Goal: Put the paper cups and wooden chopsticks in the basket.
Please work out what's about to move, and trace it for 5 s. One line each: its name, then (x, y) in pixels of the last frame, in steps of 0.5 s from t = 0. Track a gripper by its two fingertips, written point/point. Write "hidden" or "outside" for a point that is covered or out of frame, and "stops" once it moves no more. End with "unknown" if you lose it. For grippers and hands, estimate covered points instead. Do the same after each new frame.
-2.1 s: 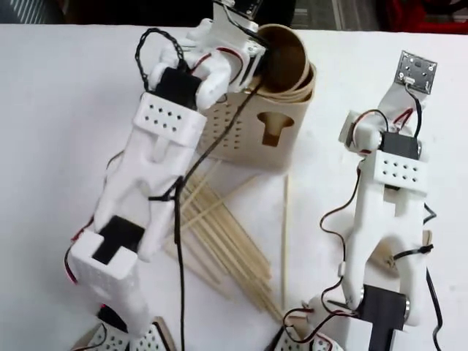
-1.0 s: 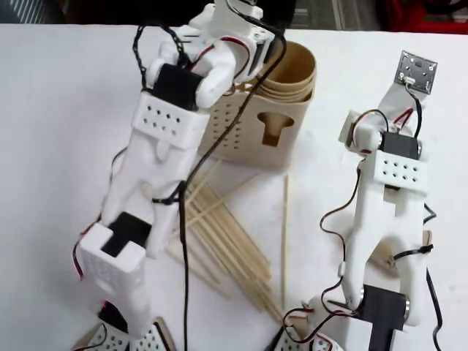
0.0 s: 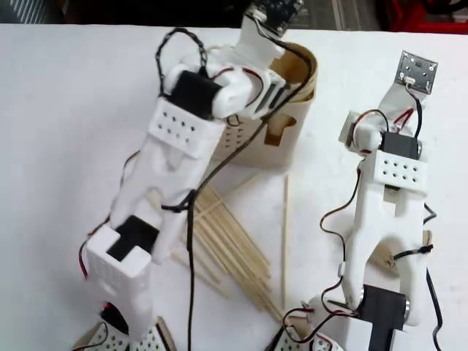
brown paper cup: (395, 245) (395, 245) (395, 245) (395, 245) (396, 245) (399, 246) (395, 246) (396, 241) (397, 199) (390, 108) (363, 39)
left gripper: (249, 73)/(283, 87) (247, 70)/(282, 82) (245, 72)/(280, 87) (198, 67)/(245, 81) (143, 73)/(199, 82) (126, 94)/(180, 101) (131, 123)/(180, 129) (125, 146)/(170, 151) (105, 162)/(149, 165) (101, 180)/(143, 182) (107, 191)/(147, 195)
right gripper: (363, 152)/(383, 158) (363, 152)/(383, 158) (364, 151)/(384, 157) (371, 153)/(394, 162) (395, 182)/(422, 206) (408, 219)/(431, 260) (404, 226)/(417, 263) (398, 227)/(412, 258) (388, 191)/(417, 210) (373, 113)/(412, 112) (337, 56)/(380, 39)

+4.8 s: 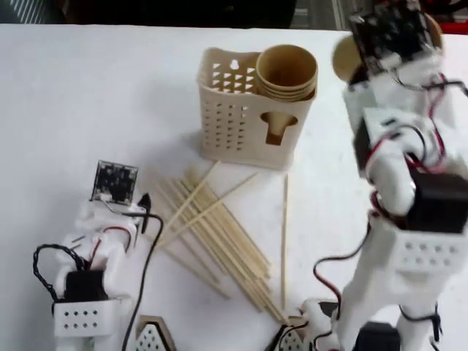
brown paper cup: (388, 48) (326, 24) (320, 40) (309, 47) (301, 48) (298, 50) (295, 53) (292, 58) (289, 67) (286, 73) (286, 73)
left gripper: (107, 190)/(146, 194) (108, 192)/(147, 196) (108, 192)/(147, 196) (108, 192)/(147, 196) (108, 192)/(147, 196) (108, 192)/(147, 196) (108, 192)/(147, 197) (108, 192)/(147, 197) (108, 192)/(147, 197) (108, 192)/(147, 197) (88, 190)/(128, 190)
right gripper: (360, 64)/(406, 48) (303, 42)/(341, 26) (298, 57)/(335, 38) (293, 61)/(327, 41) (293, 54)/(327, 35) (297, 43)/(333, 26) (301, 32)/(339, 18) (294, 40)/(331, 26) (280, 60)/(313, 44) (263, 93)/(293, 76) (234, 152)/(260, 139)

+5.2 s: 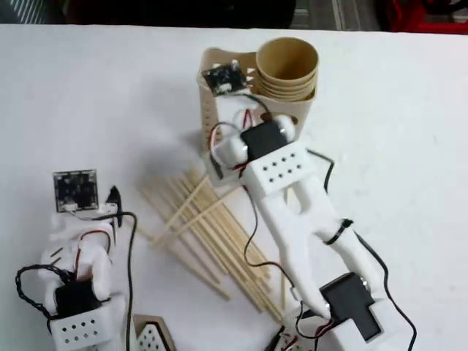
wooden chopstick: (186, 203) (186, 203) (190, 205) (193, 206) (198, 209) (206, 217) (214, 218) (221, 219) (221, 217) (219, 216) (214, 215)
wooden chopstick: (207, 211) (207, 211) (208, 211) (209, 211) (211, 212) (215, 216) (219, 220) (222, 222) (232, 225) (237, 228) (236, 228)
pair of wooden chopsticks: (230, 221) (230, 221) (230, 221) (230, 221) (230, 221) (230, 221) (230, 221) (230, 221) (228, 220) (225, 219) (220, 218)
pile of wooden chopsticks: (212, 238) (212, 238) (212, 239) (211, 240) (210, 242) (207, 247) (208, 249) stops
right gripper: (222, 170)/(248, 158) (199, 207)/(227, 199) (197, 209)/(225, 202) (194, 211)/(223, 204) (194, 214)/(221, 207) (201, 222)/(220, 214) (206, 233)/(224, 222) (199, 243)/(224, 228) (204, 235)/(227, 222) (207, 225)/(226, 215) (208, 214)/(220, 209)

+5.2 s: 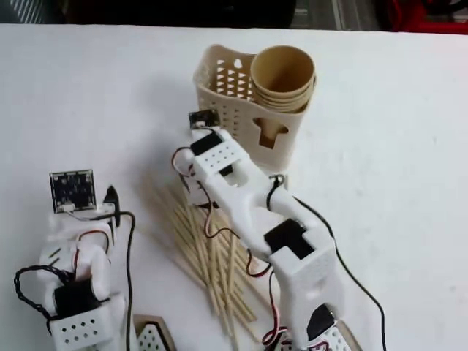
wooden chopstick: (212, 215) (206, 206) (192, 167) (220, 65) (236, 47) hidden (237, 107) stops
right gripper: (208, 210)/(217, 207) (202, 207)/(211, 203) (188, 172)/(197, 168) (208, 44)/(216, 40) (223, 10)/(233, 7) (229, 26)/(253, 22) (236, 103)/(264, 95) (270, 177)/(297, 172) (278, 217)/(302, 214) (282, 227)/(299, 225) (287, 232)/(296, 231)

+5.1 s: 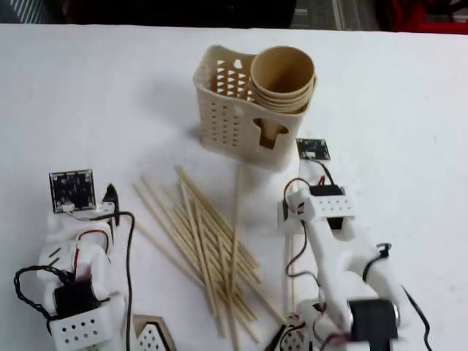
wooden chopstick: (292, 242) (287, 186) (281, 130) (271, 75) (248, 35) (254, 58) hidden hidden (238, 105) stops
right gripper: (288, 233)/(295, 232) (283, 178)/(291, 177) (278, 124)/(286, 123) (269, 68)/(278, 66) (248, 21)/(261, 20) (248, 39)/(265, 38) (232, 90)/(254, 85) (223, 163)/(247, 152) (215, 212)/(241, 199) (209, 226)/(234, 212) (207, 231)/(229, 218)

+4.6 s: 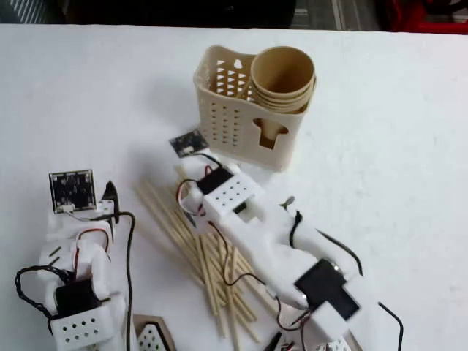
wooden chopstick: (235, 228) (231, 229) (228, 229) (222, 234) (215, 238) (208, 243) (201, 238) (192, 233) (178, 235) (171, 234) (171, 234)
pair of wooden chopsticks: (218, 218) (215, 219) (215, 219) (212, 219) (209, 220) (205, 221) (199, 207) (190, 180) (186, 103) (206, 60) (222, 84)
right gripper: (208, 229)/(233, 215) (207, 232)/(228, 219) (206, 230)/(226, 218) (205, 229)/(222, 219) (204, 230)/(217, 222) (202, 230)/(212, 225) (197, 216)/(206, 211) (188, 189)/(198, 184) (181, 105)/(194, 99) (202, 27)/(217, 23) (218, 7)/(240, 4)

